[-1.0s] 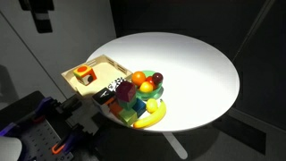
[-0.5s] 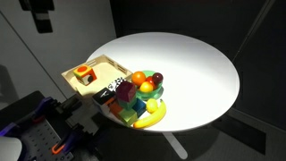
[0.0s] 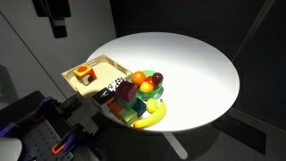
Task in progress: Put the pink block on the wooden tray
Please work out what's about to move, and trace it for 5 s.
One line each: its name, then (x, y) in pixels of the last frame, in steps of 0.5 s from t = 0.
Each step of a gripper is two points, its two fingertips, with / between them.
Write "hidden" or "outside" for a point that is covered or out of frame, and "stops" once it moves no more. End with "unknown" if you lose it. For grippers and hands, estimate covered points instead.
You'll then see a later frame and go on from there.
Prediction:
pink block: (126, 91) (126, 91) (126, 91) (126, 91) (126, 91) (126, 91) (126, 91) (126, 91) (126, 91) (125, 92) (119, 91)
gripper: (59, 38)/(43, 19) (92, 54)/(74, 37) (116, 67)/(98, 52) (126, 74)/(109, 59) (127, 74)/(109, 59) (128, 85)/(110, 70) (133, 94)/(114, 81) (132, 95)/(114, 83) (131, 97)/(114, 87) (129, 99)/(118, 92) (124, 97)/(113, 92)

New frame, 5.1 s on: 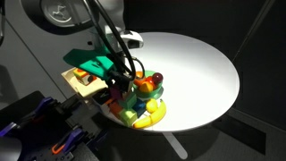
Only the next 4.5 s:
pink block: (118, 91) (107, 87) (97, 83) (95, 90) (90, 93) stops
gripper: (123, 97)/(112, 91) (112, 92)/(101, 88) (101, 87)/(90, 84) (97, 83)/(84, 81) (98, 78)/(79, 76) (91, 71)/(77, 63) (84, 56)/(76, 47) (65, 54)/(62, 45) (42, 53)/(42, 45) (34, 49)/(32, 42)

